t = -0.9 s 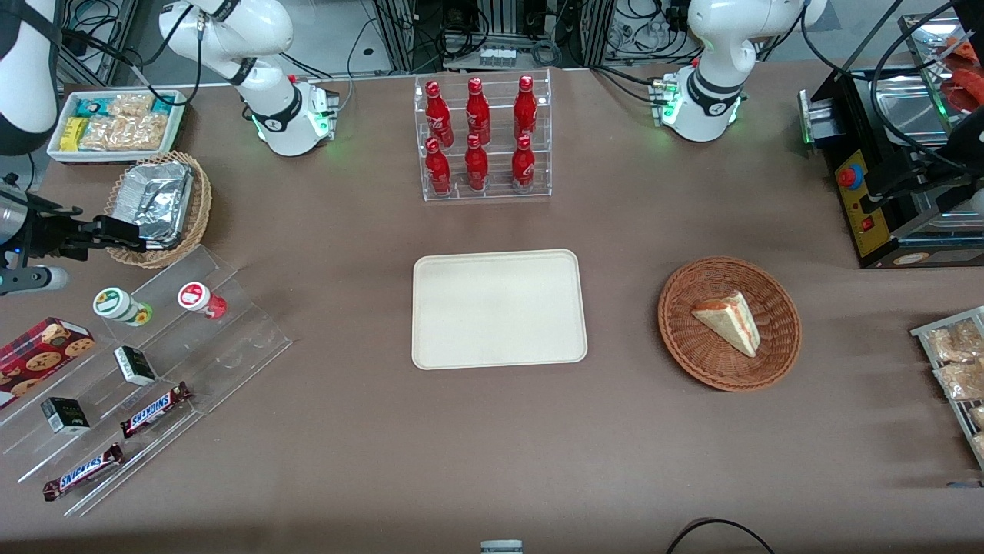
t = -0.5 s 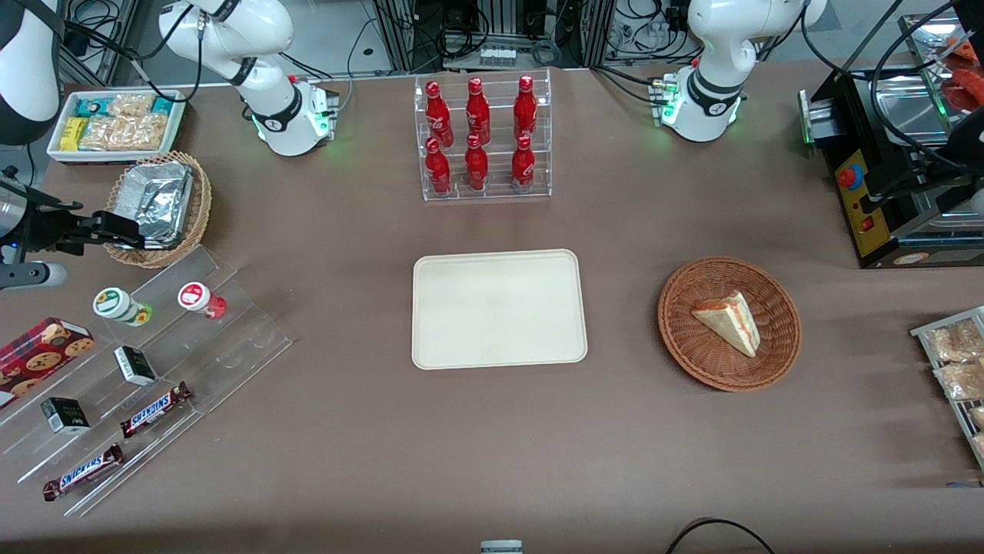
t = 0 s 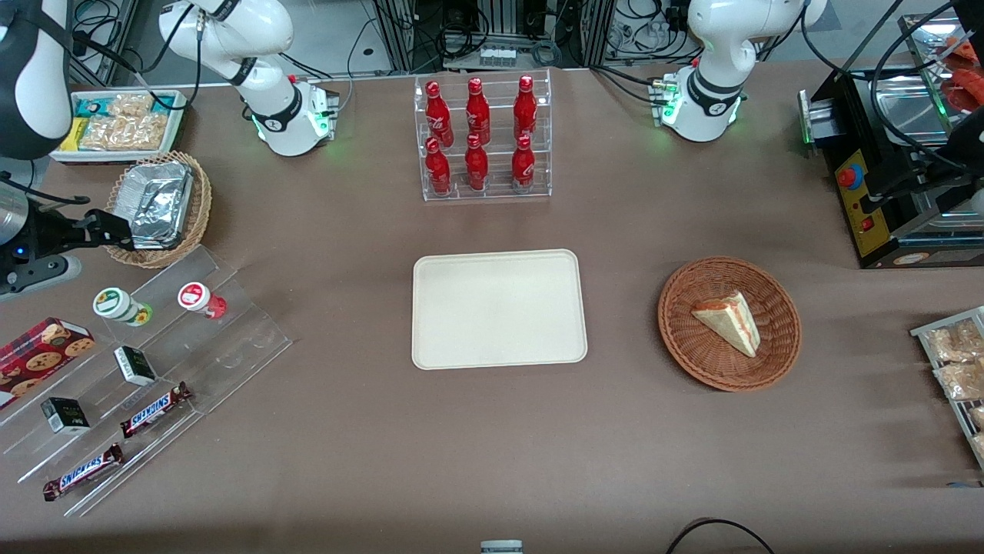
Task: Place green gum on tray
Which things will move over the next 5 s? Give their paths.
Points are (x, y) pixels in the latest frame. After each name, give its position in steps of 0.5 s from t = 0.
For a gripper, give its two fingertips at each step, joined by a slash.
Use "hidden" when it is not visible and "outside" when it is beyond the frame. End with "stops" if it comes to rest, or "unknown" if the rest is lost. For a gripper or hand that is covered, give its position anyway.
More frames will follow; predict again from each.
green gum bottle with white lid: (121, 306) (121, 306) (121, 306) (121, 306) (121, 306) (120, 307) (127, 306) (180, 306) (251, 306) hidden hidden
gripper: (75, 266)/(131, 247) (55, 296)/(104, 261) (74, 307)/(115, 270) (86, 319)/(126, 284) (93, 326)/(132, 292) (107, 322)/(130, 300) (110, 319)/(134, 297) (162, 319)/(188, 297) (257, 311)/(284, 295) (357, 306)/(385, 298) (437, 315)/(464, 314)

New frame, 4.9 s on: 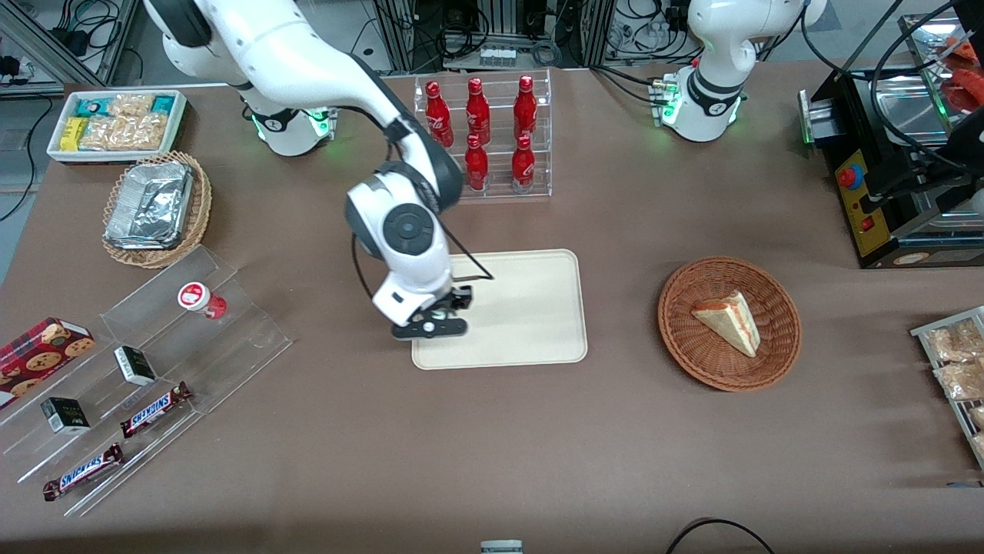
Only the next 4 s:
gripper: (427, 314)/(454, 312) (472, 315)/(498, 315) (479, 310)/(504, 310) (470, 311)/(510, 310) (472, 311)/(512, 310) (468, 308)/(511, 306) (415, 310)/(462, 303) (341, 310)/(391, 301) (214, 298)/(266, 298)

